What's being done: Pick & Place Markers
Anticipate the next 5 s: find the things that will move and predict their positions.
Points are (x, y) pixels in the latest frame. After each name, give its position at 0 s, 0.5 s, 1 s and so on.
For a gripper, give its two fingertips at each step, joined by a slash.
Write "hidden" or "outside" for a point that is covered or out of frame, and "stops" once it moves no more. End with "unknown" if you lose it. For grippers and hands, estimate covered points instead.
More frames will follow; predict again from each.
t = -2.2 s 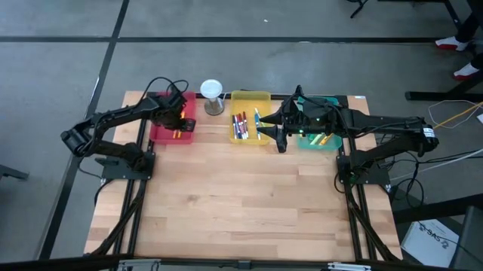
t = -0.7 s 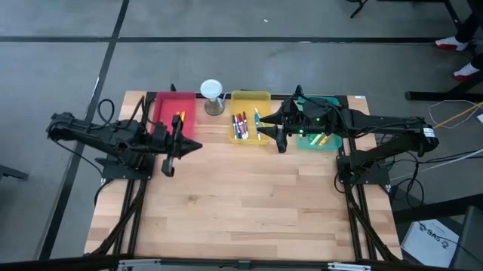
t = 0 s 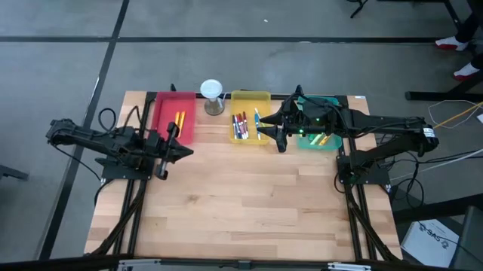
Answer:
robot's left gripper: (193, 152)/(193, 152) (179, 158)/(179, 158) (178, 161)/(178, 161) (184, 160)/(184, 160) (191, 158)/(191, 158) (195, 163)/(195, 163) (195, 165)/(195, 165) (195, 166)/(195, 166) (192, 164)/(192, 164) (191, 157)/(191, 157) (191, 156)/(191, 156)

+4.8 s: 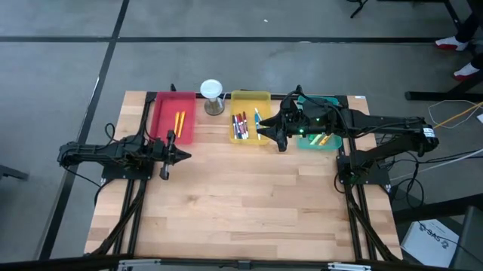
robot's right gripper: (257, 130)/(260, 123) (257, 130)/(260, 123) (257, 129)/(258, 121) (256, 123)/(256, 123) (255, 123)/(255, 122) (255, 129)/(255, 129) (254, 127)/(254, 127) (253, 132)/(253, 132) (267, 145)/(267, 144) (287, 147)/(287, 147) (297, 149)/(297, 149)

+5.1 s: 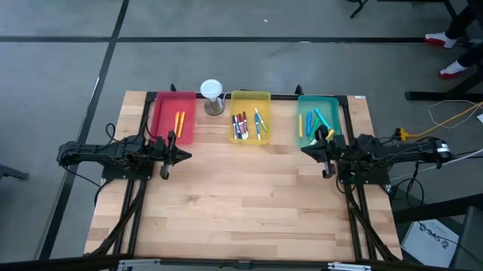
robot's right gripper: (298, 150)/(298, 150) (302, 153)/(302, 153) (303, 157)/(303, 157) (301, 162)/(301, 162) stops

